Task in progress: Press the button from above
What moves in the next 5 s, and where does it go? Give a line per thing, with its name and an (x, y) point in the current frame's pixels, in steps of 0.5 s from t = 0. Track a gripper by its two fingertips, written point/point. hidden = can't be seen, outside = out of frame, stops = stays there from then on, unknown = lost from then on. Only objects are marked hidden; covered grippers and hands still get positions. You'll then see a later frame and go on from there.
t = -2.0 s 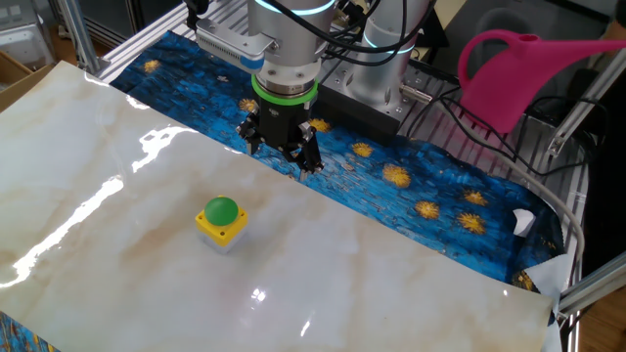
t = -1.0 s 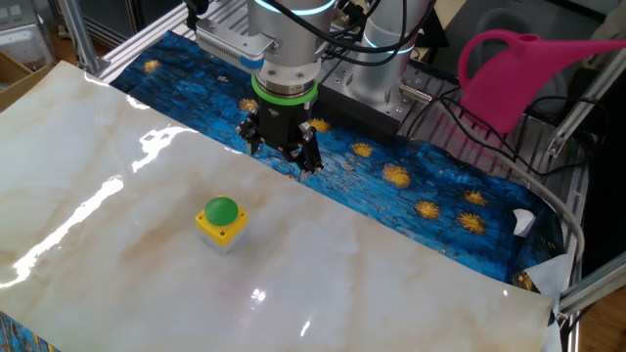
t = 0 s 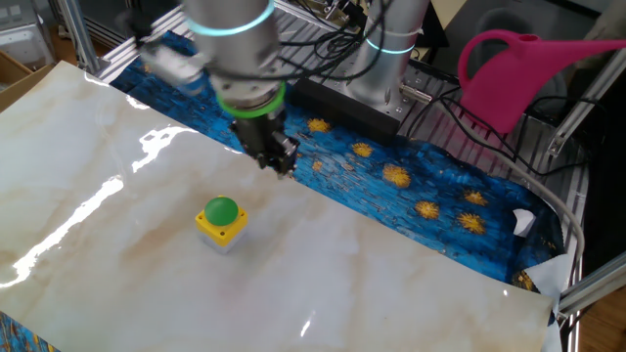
gripper: (283, 177)/(263, 165) (269, 171)/(269, 171) (269, 170)/(269, 170) (267, 172)/(267, 172) (263, 175)/(263, 175) stops

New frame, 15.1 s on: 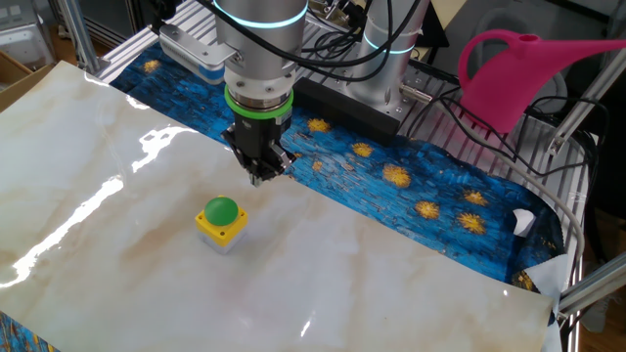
gripper: (258, 183)/(258, 183) (258, 183)/(258, 183) (257, 184)/(257, 184) (253, 187)/(253, 187) (245, 192)/(245, 192) (233, 195)/(233, 195) (224, 194)/(224, 194) (218, 198)/(218, 198) (216, 207)/(216, 207) (218, 212)/(218, 212) (217, 218)/(217, 218)

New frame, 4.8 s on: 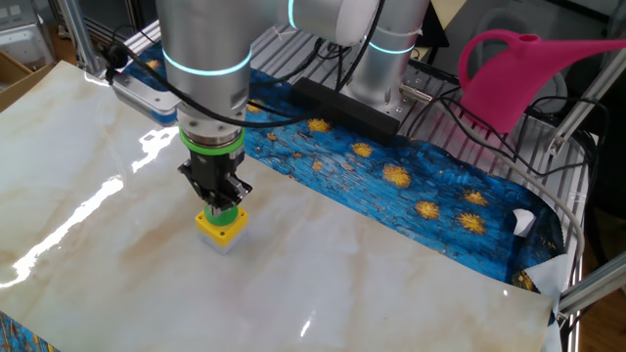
gripper: (217, 214)/(217, 214) (216, 219)/(216, 219) (216, 218)/(216, 218) (220, 203)/(220, 203) stops

